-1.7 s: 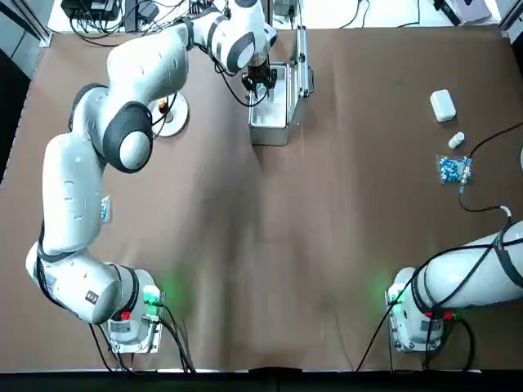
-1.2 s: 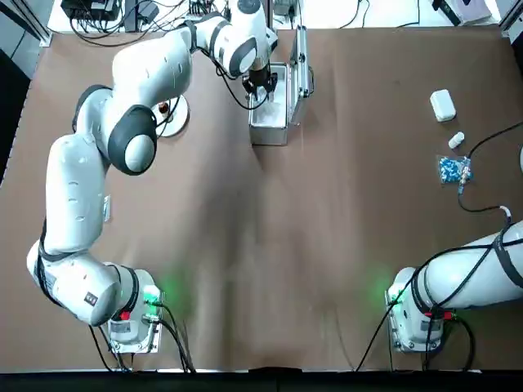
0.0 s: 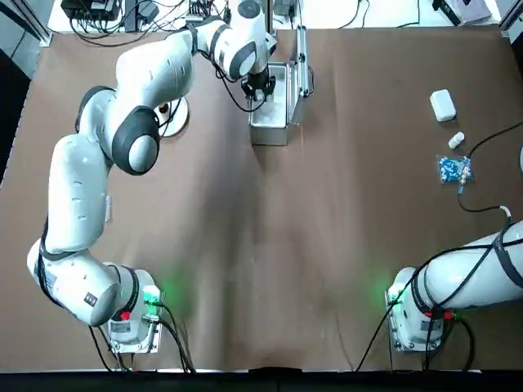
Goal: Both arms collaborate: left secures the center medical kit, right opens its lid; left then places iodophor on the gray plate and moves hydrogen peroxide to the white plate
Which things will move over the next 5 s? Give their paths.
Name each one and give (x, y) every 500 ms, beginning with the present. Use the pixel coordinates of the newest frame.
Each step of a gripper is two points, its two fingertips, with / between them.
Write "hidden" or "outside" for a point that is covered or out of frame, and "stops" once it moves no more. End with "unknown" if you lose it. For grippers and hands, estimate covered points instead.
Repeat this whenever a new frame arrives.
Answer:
small translucent white bottle: (261, 93) (261, 93) (261, 93) (258, 72) (240, 47) (217, 44) (183, 39) (146, 41) (120, 54) (106, 74) (99, 91)
left gripper: (254, 97)/(267, 94) (255, 97)/(266, 94) (255, 96)/(266, 94) (252, 73)/(264, 69) (234, 49)/(246, 43) (210, 44)/(223, 37) (176, 38)/(187, 30) (140, 39)/(149, 33) (115, 52)/(122, 44) (102, 73)/(106, 64) (95, 89)/(98, 80)

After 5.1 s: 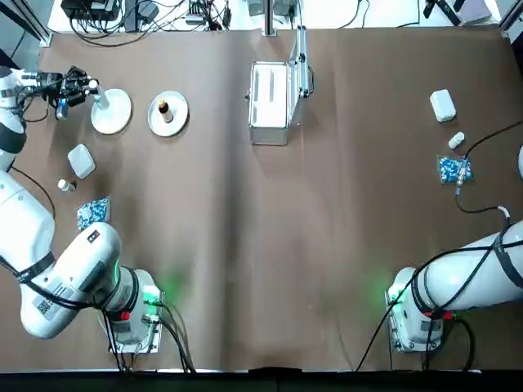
small translucent white bottle: (98, 95) (100, 99) (102, 100) (105, 103) stops
left gripper: (95, 93)/(97, 83) (98, 98)/(100, 89) (99, 100)/(102, 90) (102, 103)/(104, 93) (102, 105)/(100, 86) (99, 85)/(96, 63) (100, 68)/(99, 42) (132, 67)/(146, 43) (150, 67)/(171, 51) (142, 48)/(166, 34) (128, 29)/(154, 17)

